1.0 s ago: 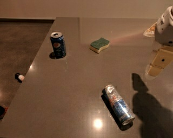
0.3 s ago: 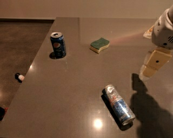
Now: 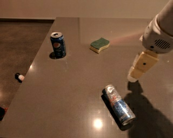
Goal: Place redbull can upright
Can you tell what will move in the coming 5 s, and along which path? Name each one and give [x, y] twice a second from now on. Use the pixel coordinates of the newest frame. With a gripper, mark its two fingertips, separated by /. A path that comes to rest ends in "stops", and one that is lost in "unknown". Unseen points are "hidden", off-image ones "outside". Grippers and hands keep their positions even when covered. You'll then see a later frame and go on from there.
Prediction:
blue and silver Red Bull can: [118, 105] [118, 105] [118, 105] [118, 105] [118, 105] [118, 105] [119, 105] [119, 99] [117, 83] [115, 70] [116, 59]
robot gripper: [131, 80]/[137, 59] [115, 80]/[126, 60] [105, 85]/[121, 64] [98, 92]/[119, 70] [91, 100]/[116, 76] [92, 103]/[116, 80] [98, 100]/[116, 85] [102, 92]/[114, 82] [100, 76]/[112, 67] [101, 61]/[112, 54] [106, 50]/[114, 43]

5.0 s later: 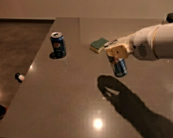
blue and silver Red Bull can: [116, 59] [115, 57] [111, 53] [110, 52] [110, 53] [112, 55] [113, 56] [113, 58] [113, 59] [114, 59] [114, 60]
robot gripper: [106, 50]/[114, 43] [107, 48]/[115, 40] [106, 45]/[116, 37] [105, 48]/[114, 36] [104, 54]/[113, 39] [107, 55]/[116, 41] [108, 55]/[118, 43] [108, 55]/[119, 45] [108, 55]/[119, 46] [109, 55]/[120, 46] [105, 60]/[126, 44]

